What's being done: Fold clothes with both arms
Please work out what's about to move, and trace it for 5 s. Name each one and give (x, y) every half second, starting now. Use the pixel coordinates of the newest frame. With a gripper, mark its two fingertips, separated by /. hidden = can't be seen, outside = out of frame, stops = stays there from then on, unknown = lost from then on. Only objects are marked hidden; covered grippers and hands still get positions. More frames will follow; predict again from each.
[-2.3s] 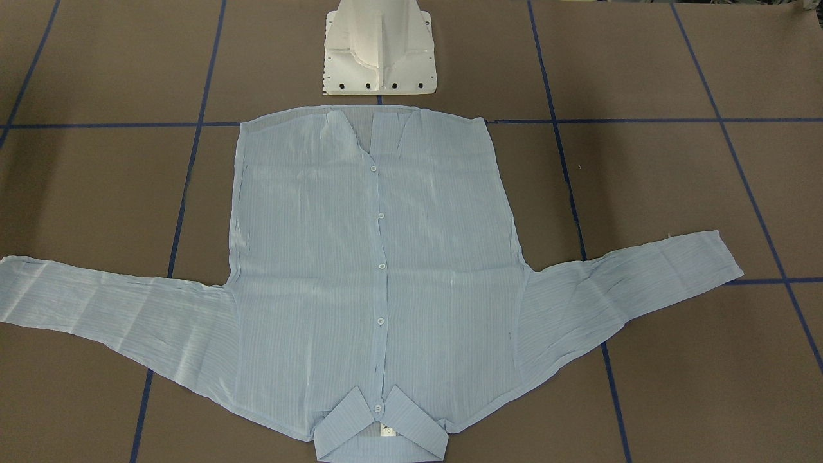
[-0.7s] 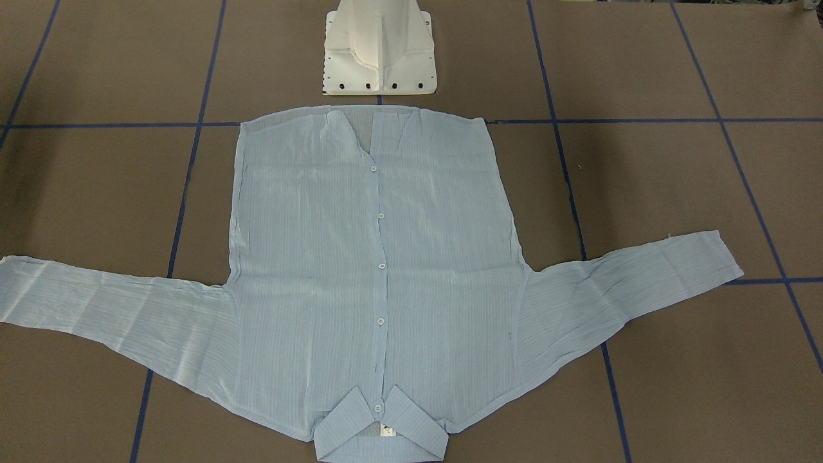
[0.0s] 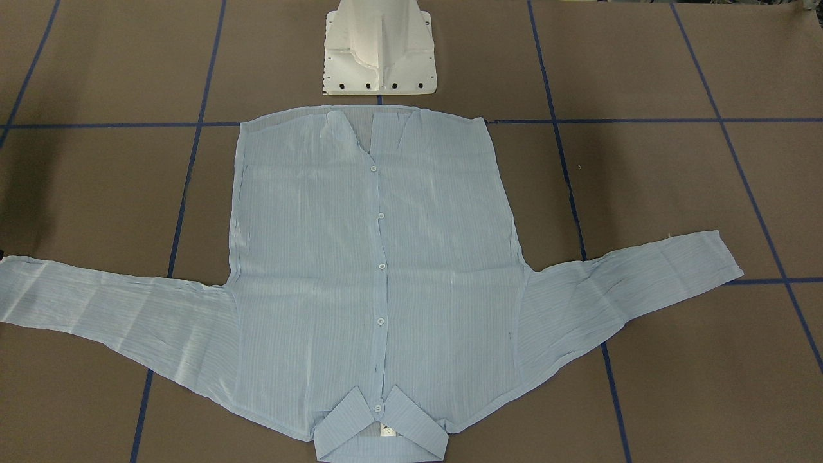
light blue button-up shirt: (372, 284) (372, 284) (372, 284) (372, 284) (372, 284) (372, 284) (381, 283) (397, 280) stops
robot's right gripper: outside (18, 262)/outside (24, 265)/outside (23, 268)/(6, 273) (17, 276)/(10, 278) (22, 269)/(22, 269) (129, 244)/(129, 244) (273, 244)/(273, 244) (355, 272)/(355, 272) (404, 281)/(403, 281) (429, 272)/(429, 272)

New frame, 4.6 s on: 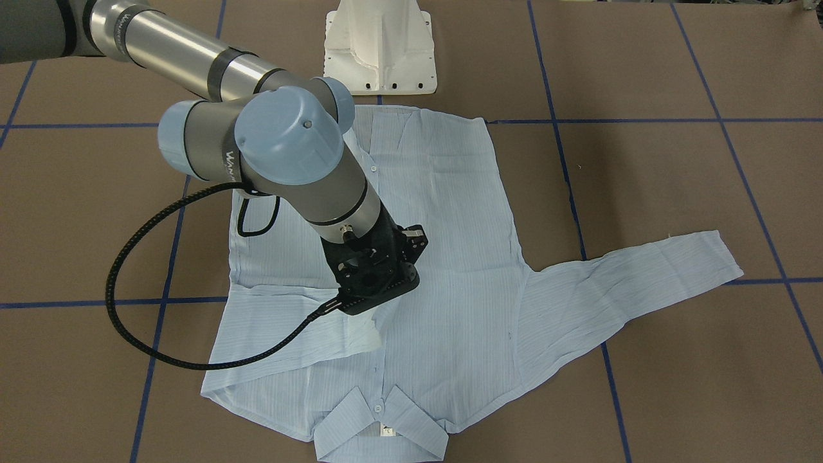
robot's left gripper: outside outside outside outside outside outside/(813, 230) (789, 235)/(751, 241) (770, 253)/(735, 260) (750, 262)/(719, 268) stops
robot's right gripper: (406, 281)/(406, 281) (432, 272)/(432, 272) (442, 270)/(441, 270) (462, 272)/(454, 276) (497, 258)/(458, 276) (463, 255)/(412, 268) (349, 249)/(295, 261) (253, 222)/(197, 238) (233, 217)/(177, 232) (234, 212)/(178, 228) (236, 210)/(180, 226)

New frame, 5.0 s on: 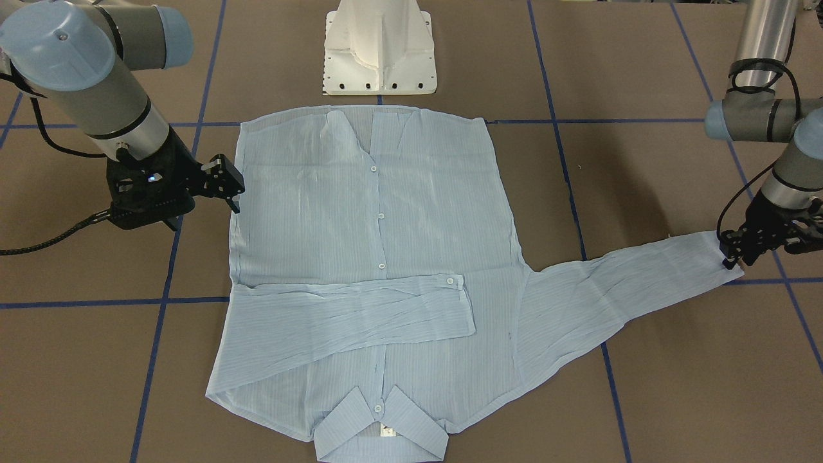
robot's left gripper: (746, 263)/(724, 267) (735, 267)/(732, 268) (739, 266)/(729, 268) (748, 264)/(722, 268) (747, 265)/(722, 270) (745, 267)/(723, 271) (741, 268)/(726, 271) (732, 271)/(731, 271) (718, 268)/(718, 268) (677, 277)/(676, 277) (608, 266)/(607, 266)
robot's right gripper: (236, 210)/(180, 226) (236, 211)/(180, 227) (236, 211)/(180, 227) (237, 210)/(181, 226) (237, 210)/(182, 226) (236, 211)/(181, 226) (237, 210)/(181, 226) (237, 210)/(181, 226) (225, 207)/(170, 222) (193, 191)/(138, 204) (143, 183)/(89, 196)

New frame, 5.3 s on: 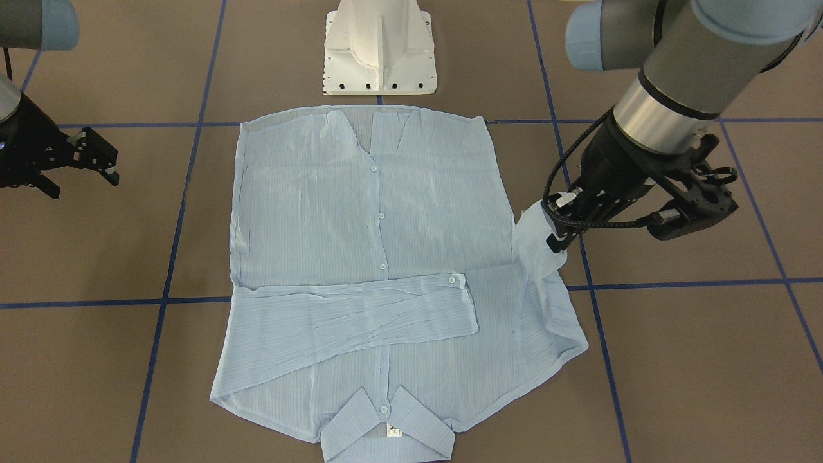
robot's left gripper: (562, 251)/(561, 251) (481, 221)/(480, 221) (421, 236)/(420, 236) (372, 273)/(371, 273) (334, 284)/(333, 285) (306, 272)/(305, 272) (295, 251)/(270, 258) (336, 239)/(292, 249) (419, 197)/(376, 202) (478, 155)/(435, 156) (485, 147)/(442, 148)
robot's right gripper: (118, 182)/(63, 194) (99, 187)/(43, 198) (97, 189)/(41, 199) (95, 190)/(39, 200) (94, 190)/(38, 200) (95, 194)/(39, 203) (98, 196)/(43, 206) (129, 193)/(77, 203) (202, 180)/(155, 187) (248, 160)/(204, 166) (260, 143)/(219, 148)

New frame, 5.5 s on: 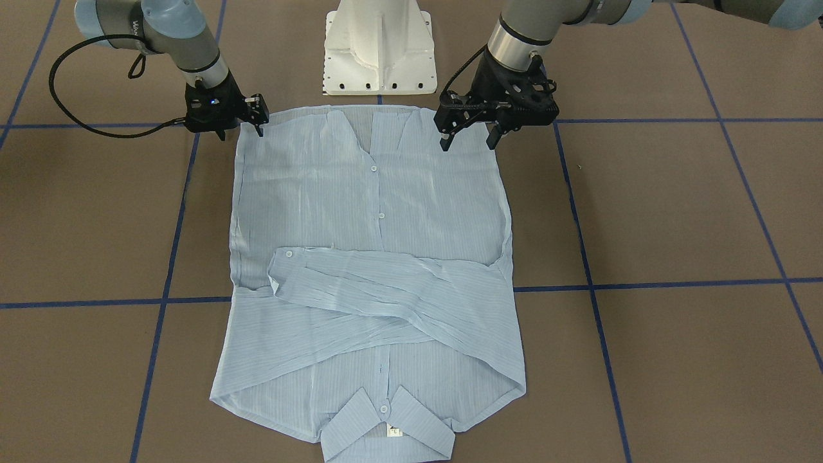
robot's left gripper: (487, 148)/(444, 149) (489, 151)/(447, 152) (491, 153)/(449, 154) (496, 158)/(459, 161) (505, 150)/(471, 156) (497, 130)/(469, 137) (495, 128)/(473, 134) (491, 124)/(469, 129) (487, 125)/(471, 128) (481, 126)/(477, 127) (477, 120)/(477, 120)
robot's right gripper: (261, 135)/(225, 139) (255, 135)/(234, 138) (251, 135)/(239, 136) (246, 130)/(246, 130) stops

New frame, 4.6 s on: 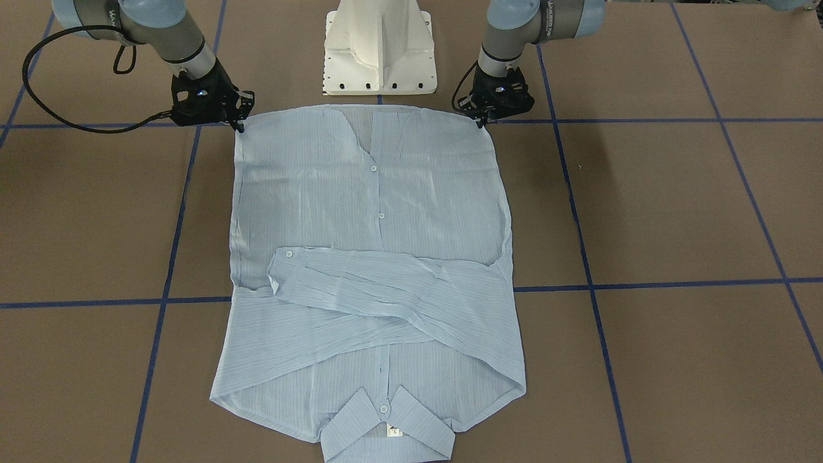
light blue button-up shirt: (372, 278) (372, 276) (372, 277) (372, 281) (372, 286) (371, 303) (371, 320) (370, 335) (371, 337) stops
robot's left gripper: (479, 126)/(478, 127) (477, 120)/(477, 120) (480, 111)/(480, 111) (490, 117)/(490, 117) (506, 130)/(506, 130) (499, 160)/(499, 160) (501, 237)/(501, 237) (510, 303)/(510, 303) (522, 338)/(522, 338) (536, 355)/(536, 355) (546, 361)/(546, 361)
robot's right gripper: (241, 131)/(241, 131) (243, 129)/(243, 129) (236, 128)/(235, 128) (225, 135)/(225, 135) (210, 164)/(210, 164) (228, 200)/(228, 200) (203, 255)/(203, 255) (205, 309)/(205, 309) (214, 338)/(214, 338) (216, 353)/(216, 353) (205, 360)/(204, 360)

